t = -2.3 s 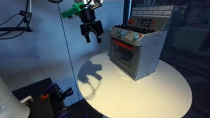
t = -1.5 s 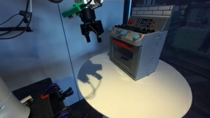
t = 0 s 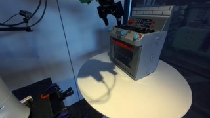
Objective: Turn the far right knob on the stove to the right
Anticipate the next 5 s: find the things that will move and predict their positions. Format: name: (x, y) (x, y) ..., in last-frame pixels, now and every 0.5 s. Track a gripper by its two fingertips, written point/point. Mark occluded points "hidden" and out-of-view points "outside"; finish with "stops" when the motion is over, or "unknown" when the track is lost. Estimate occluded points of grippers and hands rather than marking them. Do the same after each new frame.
black robot gripper: (107, 25)/(119, 25) (108, 25)/(120, 26) (112, 26)/(124, 27) (119, 28)/(130, 30) (124, 30)/(135, 33) (126, 32)/(137, 35) (126, 33)/(138, 36) (126, 33)/(138, 36) (127, 34)/(138, 36) (129, 35)/(137, 37) (131, 36)/(136, 37)

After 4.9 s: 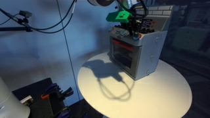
black robot gripper: (131, 36)/(136, 37) (133, 36)/(136, 37) (134, 36)/(137, 37) (134, 36)/(137, 37) (134, 36)/(137, 37) (134, 36)/(136, 37) (135, 35)/(136, 37) (137, 31)/(139, 33) (138, 24)/(141, 26) (131, 25)/(134, 27) (117, 22)/(121, 26)

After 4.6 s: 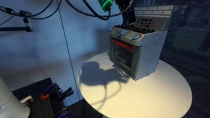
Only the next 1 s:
black robot gripper: (129, 26)/(132, 28) (114, 22)/(118, 25) (99, 18)/(105, 23)

